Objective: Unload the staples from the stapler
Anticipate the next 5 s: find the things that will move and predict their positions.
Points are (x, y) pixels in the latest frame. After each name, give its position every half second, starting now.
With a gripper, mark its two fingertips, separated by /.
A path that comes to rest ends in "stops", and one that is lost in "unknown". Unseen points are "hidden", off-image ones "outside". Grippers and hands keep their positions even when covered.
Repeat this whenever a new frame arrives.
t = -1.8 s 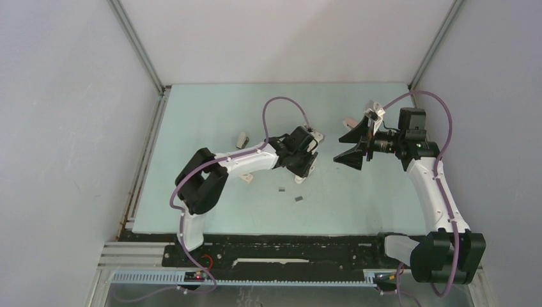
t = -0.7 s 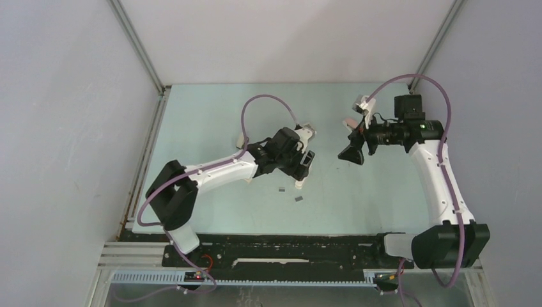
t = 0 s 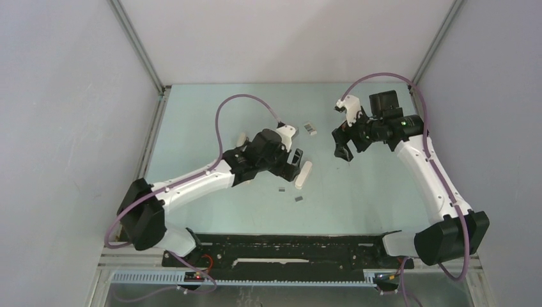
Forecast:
white stapler: (303, 175) (303, 175) (303, 175) (303, 175) (303, 175) (301, 173) (303, 170) (310, 163) (317, 157) stops
robot's left gripper: (280, 160)/(299, 171) (269, 155)/(289, 165) (243, 147)/(264, 156) (230, 136)/(251, 143) (226, 119)/(247, 122) (227, 119)/(247, 122) (245, 123)/(260, 129) (273, 134)/(284, 147) (293, 147)/(301, 164) (305, 163)/(309, 174) (309, 165)/(310, 168)
robot's right gripper: (336, 154)/(351, 138) (325, 152)/(335, 135) (322, 175)/(318, 152) (306, 181)/(296, 163) (307, 179)/(298, 166) (306, 177)/(302, 171) (307, 171)/(306, 164) (314, 164)/(316, 158) (320, 158)/(322, 153) (318, 162)/(318, 157) (319, 163)/(319, 158)

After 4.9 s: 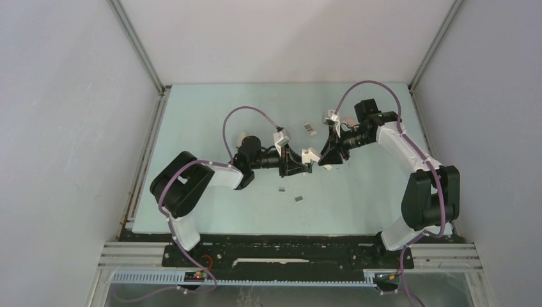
white stapler: (315, 159) (313, 158) (312, 160) (312, 167) (312, 166) (318, 160) (330, 150) (341, 143) (346, 137) (340, 133) (336, 130)
robot's left gripper: (309, 165)/(310, 168) (298, 162)/(300, 167) (290, 158)/(292, 164) (292, 159)/(299, 169) (274, 139)/(288, 152) (236, 118)/(256, 128) (229, 109)/(247, 110) (227, 109)/(244, 108) (223, 104)/(241, 105) (216, 101)/(235, 102) (215, 101)/(233, 102)
robot's right gripper: (318, 163)/(318, 158) (321, 162)/(322, 156) (319, 162)/(320, 156) (316, 166)/(316, 161) (315, 166)/(315, 162) (322, 159)/(322, 155) (333, 150)/(335, 147) (343, 143)/(347, 140) (347, 138)/(352, 136) (336, 130)/(342, 127) (332, 134)/(344, 130)

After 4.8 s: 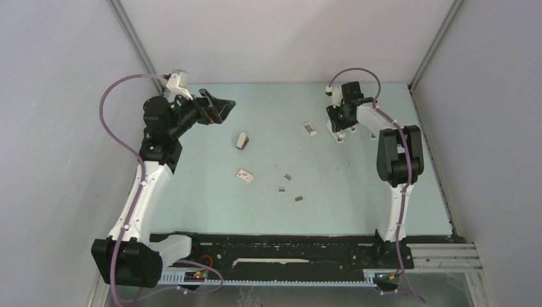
small beige stapler: (242, 141) (242, 141) (242, 141) (242, 141) (242, 141) (242, 141) (242, 141) (242, 141) (242, 140) (248, 140) (265, 149)
robot's left gripper: (215, 100)/(234, 102) (209, 101)/(228, 101) (201, 105)/(220, 101) (215, 123)/(232, 118) (224, 133)/(244, 132) (227, 132)/(247, 131) (229, 131)/(246, 130) (235, 135)/(247, 136) (241, 135)/(245, 136) (247, 126)/(251, 126) (265, 136)/(269, 137)
robot's right gripper: (334, 131)/(342, 127) (336, 132)/(350, 126) (331, 154)/(339, 138) (325, 167)/(329, 148) (324, 169)/(328, 151) (324, 169)/(328, 151) (323, 169)/(327, 152) stops

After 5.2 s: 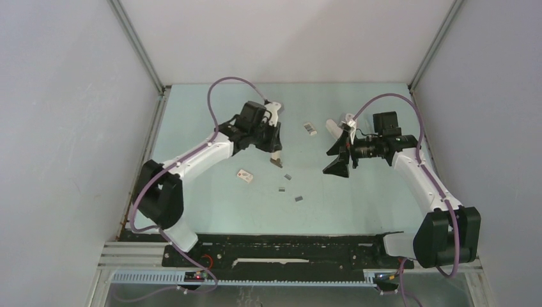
small beige stapler: (276, 158) (301, 166) (312, 177) (313, 178) (313, 177) (313, 177) (313, 177) (313, 177) (313, 174) (313, 171) (316, 168)
robot's left gripper: (277, 146)/(281, 148) (303, 156)/(306, 159) (314, 172)/(317, 175) (308, 168)/(316, 175) (282, 163)/(295, 172) (254, 170)/(275, 180) (244, 179)/(264, 186) (244, 180)/(263, 187) (243, 181)/(262, 187) (245, 182)/(264, 188) (266, 183)/(283, 195)
robot's right gripper: (323, 170)/(326, 154) (324, 170)/(327, 153) (325, 170)/(328, 153) (327, 169)/(330, 153) (329, 175)/(332, 155) (319, 191)/(311, 165) (313, 182)/(304, 161) (315, 182)/(308, 167) (316, 179)/(311, 169) (315, 177)/(313, 173) (324, 167)/(324, 163)

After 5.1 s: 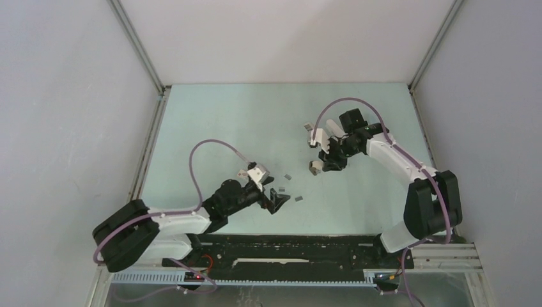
small beige stapler: (318, 166) (311, 173) (309, 174) (309, 173) (309, 171) (310, 169) (310, 169) (309, 170) (345, 163) (382, 163) (378, 159)
robot's left gripper: (274, 178)/(289, 195) (294, 172)/(301, 189) (302, 175)/(307, 187) (305, 174)/(307, 180) (299, 172)/(301, 178) (300, 170)/(301, 175) (302, 162)/(310, 176) (289, 137)/(301, 156) (254, 123)/(273, 139) (245, 122)/(265, 137) (240, 120)/(261, 136)
robot's right gripper: (323, 169)/(324, 165) (315, 175)/(315, 170) (313, 177)/(312, 172) (314, 176)/(313, 171) (316, 174)/(316, 169) (318, 173)/(318, 169) (317, 176)/(316, 173) (319, 173)/(319, 169) (355, 168)/(357, 164) (397, 171)/(400, 167) (376, 158)/(379, 154)

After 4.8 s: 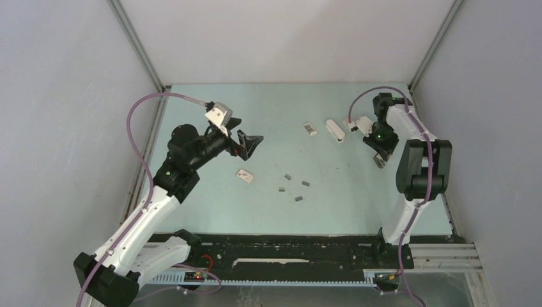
small white staple tray: (310, 129) (310, 129) (310, 129) (310, 129) (310, 129) (310, 129) (310, 129) (310, 129) (310, 130) (311, 130) (313, 144)
robot's left gripper: (242, 121)/(262, 136) (239, 120)/(259, 135) (237, 119)/(257, 133) (238, 120)/(258, 134) (257, 130)/(273, 136) (259, 143)/(275, 144) (249, 139)/(262, 136) (244, 135)/(257, 131) stops
robot's right gripper: (386, 159)/(389, 156) (372, 157)/(375, 154) (361, 156)/(370, 147) (338, 147)/(345, 135) (331, 164)/(333, 153) (321, 159)/(326, 151) (301, 119)/(315, 113) (305, 130)/(318, 125) (305, 132)/(315, 127) (307, 133)/(312, 130) (310, 143)/(314, 139)

